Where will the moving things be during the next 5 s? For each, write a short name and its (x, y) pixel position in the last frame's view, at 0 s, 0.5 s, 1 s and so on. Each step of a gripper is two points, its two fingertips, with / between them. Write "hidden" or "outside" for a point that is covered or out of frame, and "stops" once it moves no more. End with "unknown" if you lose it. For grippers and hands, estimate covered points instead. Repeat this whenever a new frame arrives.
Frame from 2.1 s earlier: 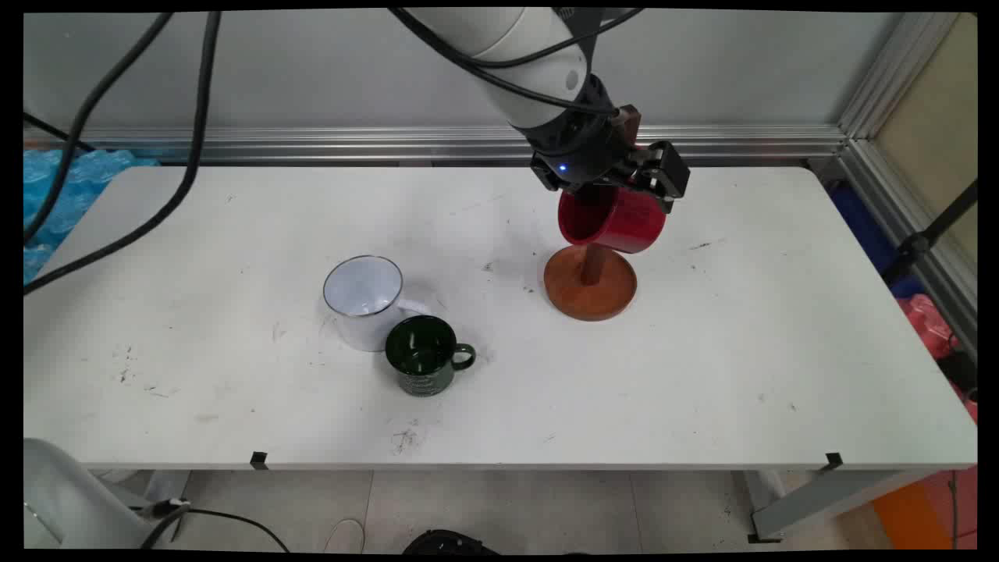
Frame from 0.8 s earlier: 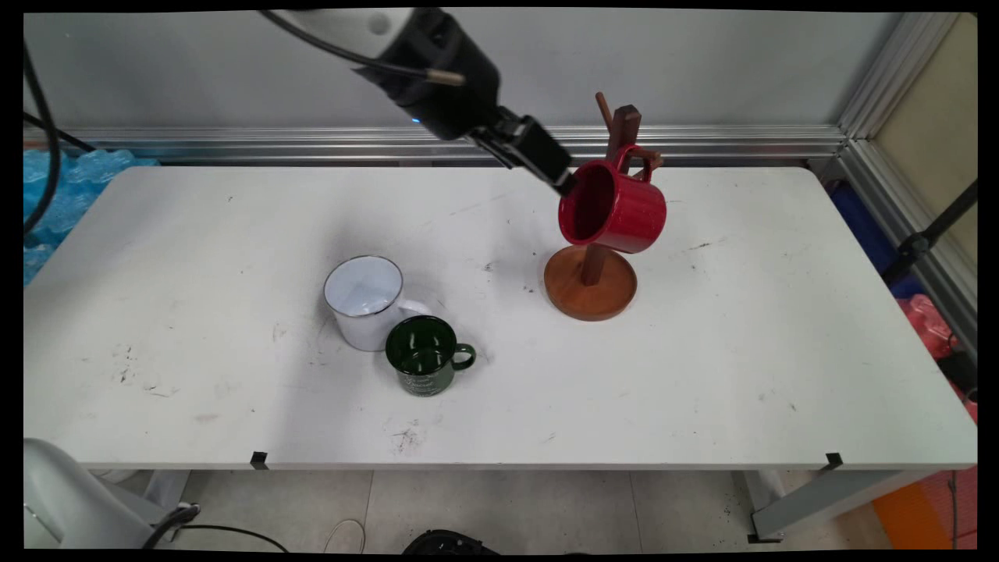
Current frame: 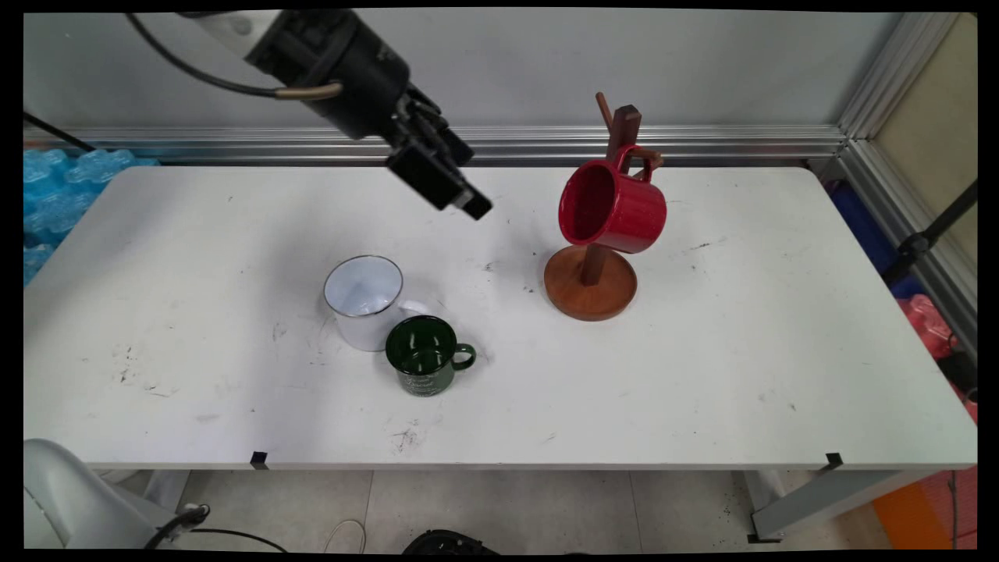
black robot gripper: (485, 211)/(467, 158) (432, 228)/(433, 167) (406, 236)/(415, 170) (402, 232)/(409, 167) (410, 223)/(417, 159) (467, 203)/(461, 145) (538, 199)/(520, 148) (601, 211)/(576, 170) (634, 230)/(605, 192) (651, 243)/(621, 206) (653, 244)/(627, 211)

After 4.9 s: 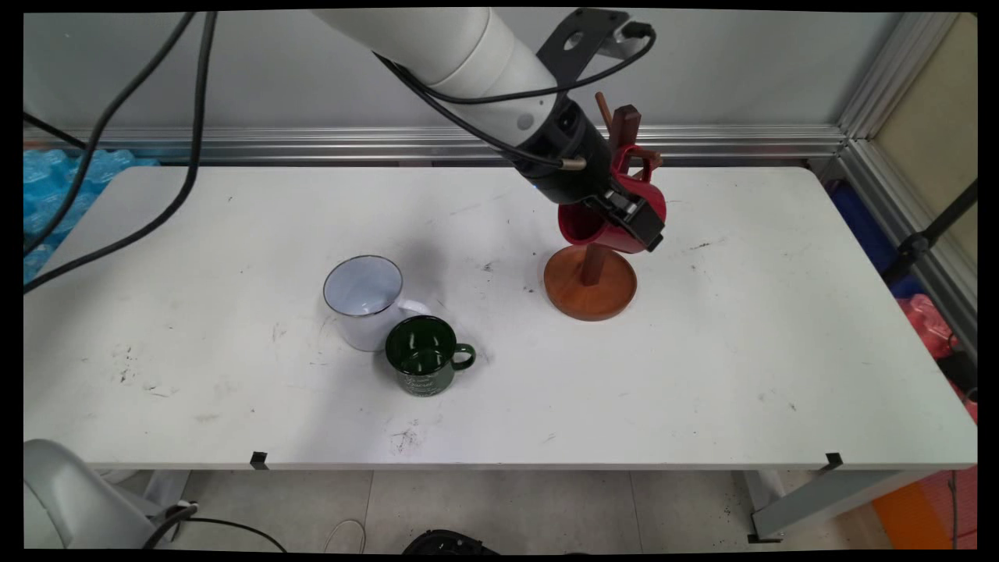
red mug: (613, 205) (613, 205) (612, 203) (610, 198) (617, 198) (628, 201) (632, 207) (593, 208) (520, 195) (459, 170) (427, 153)
black robot gripper: (656, 245)/(626, 209) (647, 240)/(629, 215) (640, 233)/(629, 217) (640, 225)/(628, 211) (650, 220)/(637, 209) (662, 226)/(648, 213) (665, 236)/(652, 221) (618, 240)/(609, 223) (538, 229)/(533, 211) (474, 204)/(470, 187) (440, 188)/(437, 171)

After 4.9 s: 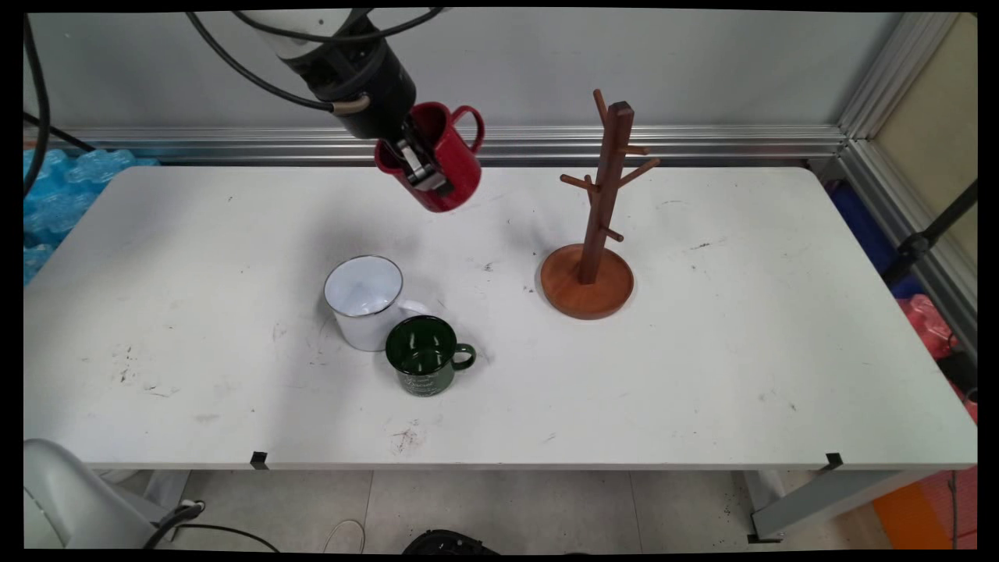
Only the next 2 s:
red mug: (431, 156) (417, 148) (421, 174) (423, 200) (427, 220)
black robot gripper: (445, 190)/(442, 173) (426, 184)/(426, 167) (425, 208)/(425, 192) (425, 231)/(425, 216) (428, 248)/(428, 234)

